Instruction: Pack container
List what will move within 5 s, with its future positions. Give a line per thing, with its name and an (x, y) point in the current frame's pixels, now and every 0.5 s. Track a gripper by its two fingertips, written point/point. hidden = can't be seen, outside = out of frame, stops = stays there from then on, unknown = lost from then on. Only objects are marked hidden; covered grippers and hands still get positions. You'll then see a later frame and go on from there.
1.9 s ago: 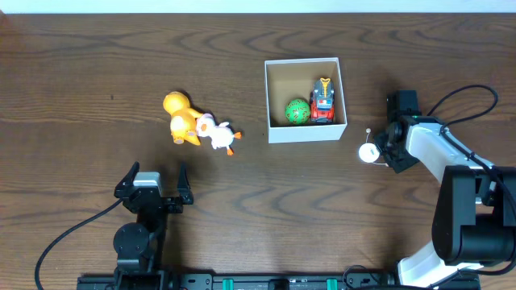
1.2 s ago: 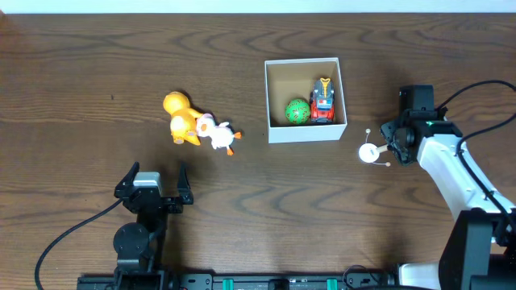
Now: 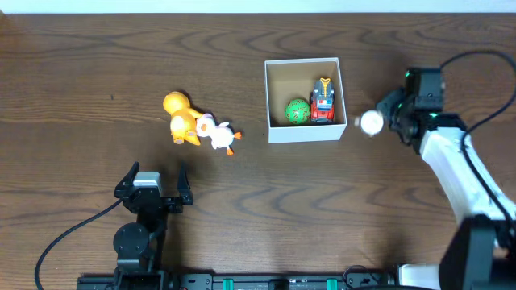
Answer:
white rattle drum: (374, 122) (328, 103) (292, 90) (288, 102) (282, 113) (279, 120) stops
robot's left gripper: (139, 163)/(182, 163) (139, 163)/(182, 163) (139, 163)/(182, 163) (139, 163)/(182, 163) (139, 163)/(182, 163) (139, 163)/(182, 163) (139, 163)/(182, 163) (139, 163)/(182, 163) (139, 163)/(182, 163) (140, 164)/(183, 165) (117, 106)/(165, 103)
robot's right gripper: (389, 100)/(390, 102) (321, 56)/(323, 56) (292, 69)/(294, 68) (280, 86)/(282, 86) (268, 93)/(293, 86) (304, 71)/(343, 68) (418, 72)/(467, 89) (414, 87)/(463, 103) stops

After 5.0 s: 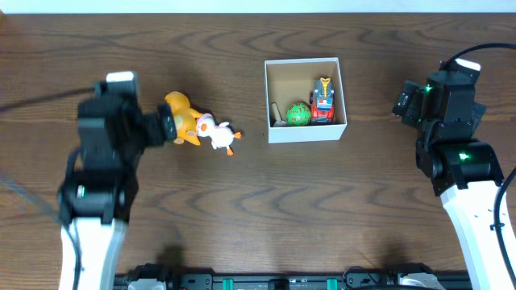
orange toy animal: (182, 118) (182, 118) (182, 119) (182, 119) (193, 110) (221, 84) (247, 64) (262, 71) (276, 78) (287, 84) (285, 88)
robot's left gripper: (117, 106)/(165, 103) (133, 93)/(176, 91) (161, 119)/(183, 116) (168, 122)/(184, 119) (178, 119)/(179, 118) (165, 63)/(166, 63) (256, 76)/(257, 76) (272, 77)/(273, 77) (289, 87)/(290, 88) (277, 91)/(278, 92) (276, 99)/(277, 99)

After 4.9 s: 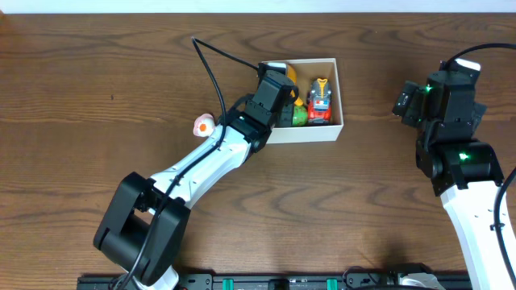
orange toy animal: (285, 88) hidden hidden (277, 105) (277, 105) (277, 105) (277, 105) hidden (277, 105) stops
white and pink toy duck: (216, 133) (216, 133) (216, 133) (216, 133) (216, 134) (215, 135) (223, 109) (288, 108) (304, 98) hidden hidden
robot's left gripper: (277, 98)/(278, 98) (273, 97)/(279, 97) (264, 92)/(282, 96) (202, 102)/(228, 101) (185, 120)/(208, 109) (207, 132)/(209, 131) (220, 93)/(221, 93) (297, 97)/(298, 97) (306, 82)/(307, 82) (302, 85)/(303, 86) (289, 79)/(303, 87)

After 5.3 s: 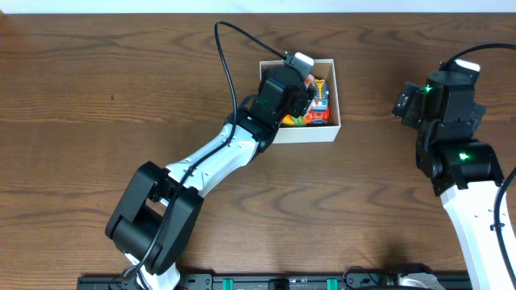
robot's left gripper: (282, 69)/(309, 84) (278, 68)/(308, 82) (253, 92)/(270, 97) (260, 103)/(271, 107) (257, 102)/(270, 106) (266, 98)/(275, 100) (280, 101)/(281, 102) (278, 112)/(279, 112) (281, 107)/(282, 107) (218, 64)/(249, 66) (172, 60)/(214, 57)

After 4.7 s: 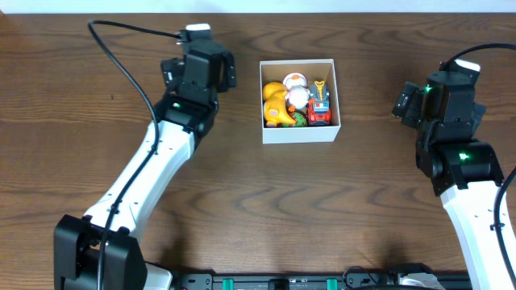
robot's right gripper: (413, 89)/(462, 104) (413, 89)/(462, 104) (413, 89)/(462, 104) (413, 89)/(462, 104) (402, 146)/(449, 160) (410, 175)/(459, 190) (395, 152)/(439, 162) (388, 157)/(430, 164) stops

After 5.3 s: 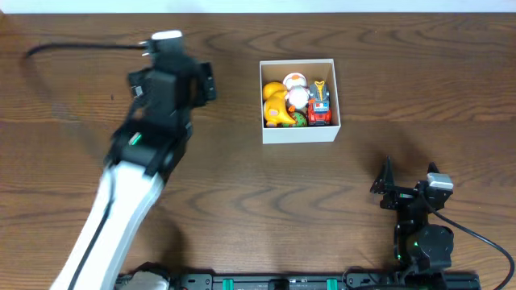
robot's left gripper: (147, 71)/(196, 65) (50, 168)/(112, 150) (59, 217)/(114, 197) (99, 179)/(143, 164) (115, 168)/(155, 156) (112, 167)/(156, 158) (116, 169)/(159, 162) (118, 173)/(162, 166) stops

